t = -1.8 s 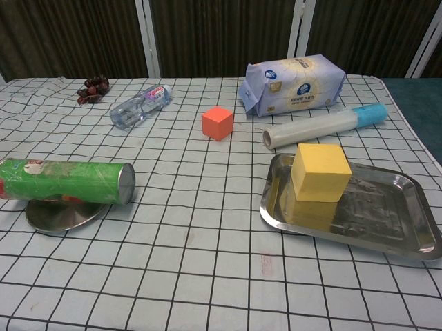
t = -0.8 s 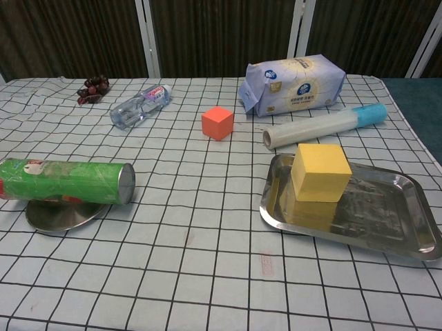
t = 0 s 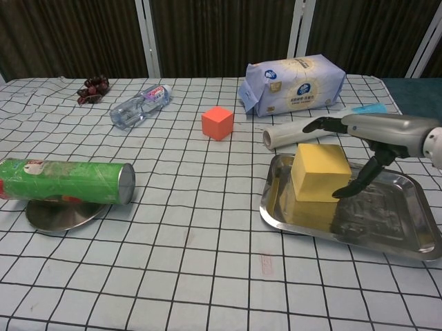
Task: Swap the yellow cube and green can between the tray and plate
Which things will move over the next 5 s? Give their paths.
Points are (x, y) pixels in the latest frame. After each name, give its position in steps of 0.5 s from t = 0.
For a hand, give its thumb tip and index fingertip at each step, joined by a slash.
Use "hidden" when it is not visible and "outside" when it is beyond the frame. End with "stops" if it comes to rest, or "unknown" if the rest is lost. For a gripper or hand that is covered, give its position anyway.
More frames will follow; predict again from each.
yellow cube: (320, 172) (309, 157) (272, 141) (217, 133) (204, 139) stops
green can: (64, 181) (64, 181) (64, 181) (64, 181) (64, 181) (64, 181) (64, 181) (64, 181) (64, 181) (66, 179) (80, 167)
left hand: outside outside outside outside outside outside outside outside (37, 209)/(82, 148) (51, 203)/(89, 147) (77, 187)/(102, 141)
right hand: (332, 195)/(303, 130) (309, 176)/(295, 123) (263, 157)/(258, 111) (208, 149)/(204, 105) (190, 157)/(181, 110) (189, 164)/(166, 98) (289, 149)/(249, 62) outside outside outside outside

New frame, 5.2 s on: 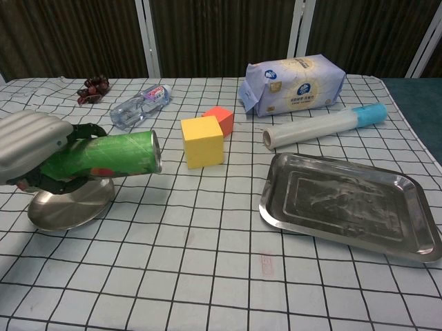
yellow cube: (202, 141) (202, 141) (202, 141) (202, 141) (202, 141) (202, 141) (202, 141) (200, 141) (174, 130) (69, 141) (50, 166)
green can: (88, 160) (156, 192) (184, 216) (184, 223) stops
left hand: (87, 179)/(108, 137) (151, 212)/(175, 169) (176, 234)/(208, 188) (175, 219)/(215, 159) (185, 170)/(223, 112) (210, 160)/(242, 116) (206, 156)/(233, 114) (196, 157)/(221, 114) (169, 146)/(193, 105) (64, 159)/(94, 113) (44, 184)/(75, 135)

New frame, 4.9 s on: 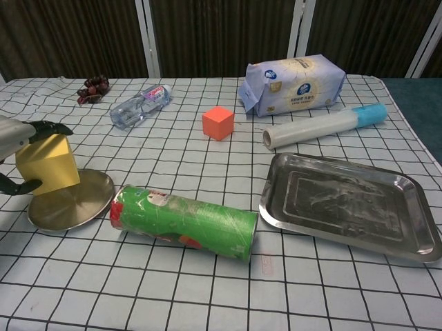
yellow cube: (48, 164) (57, 175) (62, 184) (59, 188) stops
green can: (184, 223) (184, 223) (184, 223) (184, 223) (184, 223) (184, 223) (182, 221) (180, 205) (225, 165) (341, 146) (356, 188)
left hand: (42, 182)/(73, 133) (50, 194)/(84, 144) (47, 197)/(84, 143) (37, 190)/(73, 132) outside outside outside outside outside outside outside
right hand: outside outside outside outside outside (315, 232)/(257, 145) (199, 263)/(163, 187) (182, 237)/(168, 182) (219, 194)/(210, 143) (330, 172)/(319, 114) (361, 194)/(335, 117)

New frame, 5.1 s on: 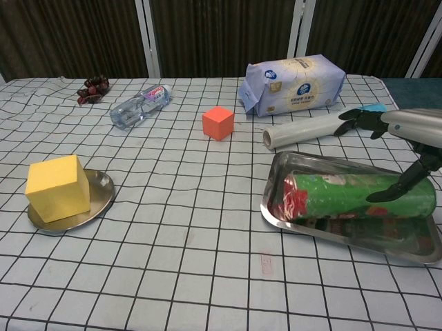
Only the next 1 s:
right hand: (367, 199)/(338, 117) (423, 164)/(394, 74) outside

